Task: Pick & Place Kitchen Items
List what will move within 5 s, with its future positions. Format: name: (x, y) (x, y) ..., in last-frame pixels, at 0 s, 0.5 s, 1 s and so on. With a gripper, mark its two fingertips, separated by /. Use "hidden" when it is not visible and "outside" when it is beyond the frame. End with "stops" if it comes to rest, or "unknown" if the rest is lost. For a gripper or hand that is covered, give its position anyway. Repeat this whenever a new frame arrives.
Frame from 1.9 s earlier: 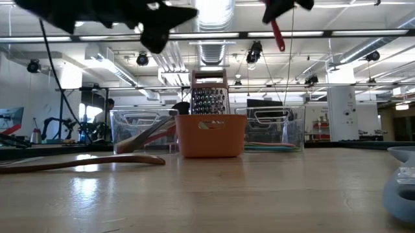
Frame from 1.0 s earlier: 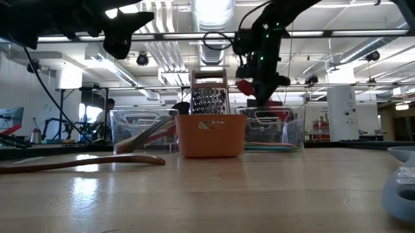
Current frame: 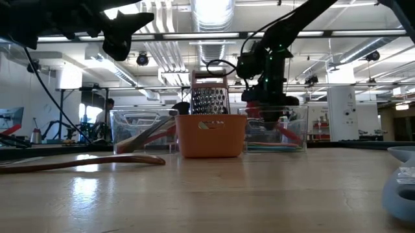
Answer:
red plastic utensil: (272, 124) (271, 130) (269, 136) (267, 142) stops
robot's left gripper: (153, 14)/outside (153, 12)/outside (154, 12)/outside (153, 12)/outside (154, 14)/outside (156, 41)/(153, 22) (119, 41)/(123, 24) (43, 54)/(9, 44) outside outside outside
robot's right gripper: (269, 129)/(269, 129) (267, 135)/(267, 135) (265, 135)/(265, 135) (262, 132)/(266, 132) (259, 91)/(262, 93) (285, 36)/(285, 36) (301, 44)/(301, 44) (308, 61)/(308, 61) (300, 46)/(300, 46) stops

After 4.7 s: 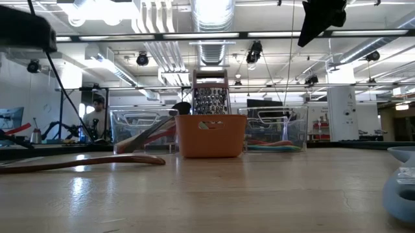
knife with pale wooden handle: hidden hidden hidden hidden hidden hidden hidden hidden (3, 124) (41, 93) (115, 46)
robot's left gripper: outside outside outside outside outside outside outside outside outside (33, 87)/(12, 91) (139, 6)/(134, 8)
robot's right gripper: (300, 46)/(300, 46) (300, 46)/(300, 46) (299, 46)/(299, 46) (296, 45)/(297, 45) (294, 43)/(294, 43) (294, 43)/(294, 43) (288, 40)/(288, 40) stops

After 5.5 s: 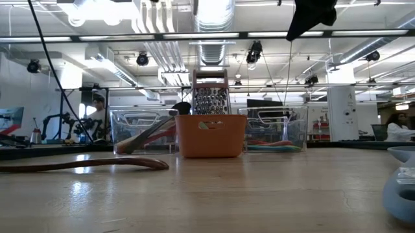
knife with pale wooden handle: (196, 3) (200, 39) (205, 76) (203, 95) (200, 110) hidden hidden hidden hidden hidden hidden
robot's left gripper: outside (203, 22)/(206, 18) (202, 54)/(204, 49) (190, 79)/(193, 75) (189, 98)/(192, 95) (192, 102)/(196, 98) (191, 103)/(198, 96) (190, 50)/(194, 41) outside (155, 0)/outside (131, 65)/(120, 59)
robot's right gripper: (288, 40)/(288, 40) (295, 54)/(295, 54) (296, 56)/(296, 56) (295, 55)/(295, 55) (293, 54)/(293, 54) (293, 54)/(293, 54) (293, 54)/(293, 55) (294, 55)/(294, 55) (294, 55)/(294, 55) (300, 55)/(300, 55) (311, 50)/(311, 50)

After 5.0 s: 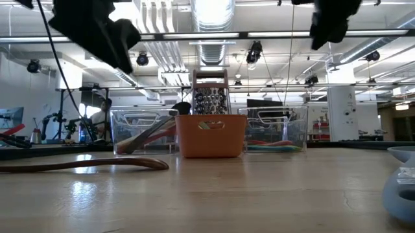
grey serving spoon: (403, 184) (403, 184) (403, 184) (403, 184) (386, 179) (339, 110) (297, 54) (273, 50) (249, 46) (243, 43) (237, 45)
robot's left gripper: (131, 65)/(120, 59) (134, 78)/(127, 77) (136, 77)/(130, 77) (137, 76)/(131, 75) (139, 75)/(134, 73) (140, 74)/(136, 72) (149, 56)/(143, 43) (167, 29)/(161, 11) (170, 55)/(164, 37) (181, 39)/(177, 24) (183, 41)/(179, 23)
robot's right gripper: (311, 50)/(311, 50) outside outside outside/(398, 149) outside outside/(411, 139) (321, 65)/(317, 65) (279, 61)/(277, 61) (269, 62)/(267, 62) (269, 62)/(267, 62) (263, 62)/(261, 62)

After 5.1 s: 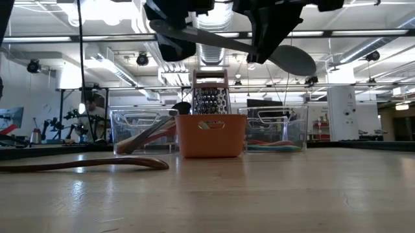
grey serving spoon: (236, 46) (245, 42) (254, 39) (228, 45) (193, 53) (161, 67) (154, 86) (158, 104) (154, 115) (151, 126) (150, 128)
robot's left gripper: (183, 46)/(180, 28) (186, 63)/(183, 50) (183, 74)/(182, 70) (188, 74)/(187, 71) (177, 60)/(178, 58) (158, 84)/(160, 82) (150, 101)/(152, 100) (151, 121)/(153, 120) (145, 127)/(148, 126) (148, 120)/(155, 117) (146, 91)/(151, 86)
robot's right gripper: (261, 62)/(259, 62) (258, 62)/(256, 61) (259, 59)/(257, 59) outside outside (332, 5)/(331, 10) (331, 6)/(330, 10) stops

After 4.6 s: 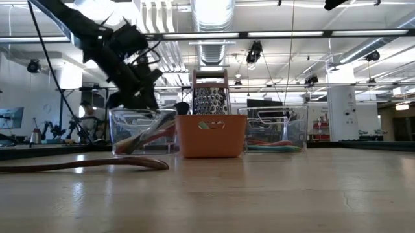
dark wooden spatula: (82, 164) (82, 164) (82, 164) (83, 164) (85, 164) (88, 163) (99, 157) (126, 120) (157, 75) (159, 83) (154, 104)
robot's left gripper: (150, 115)/(157, 111) (141, 87)/(145, 81) (115, 72)/(109, 66) (96, 135)/(86, 134) (117, 161)/(109, 162) (111, 190)/(107, 193) (122, 167)/(121, 167) (150, 111)/(149, 110) (173, 67)/(174, 66) (167, 54)/(169, 53) (165, 87)/(166, 86)

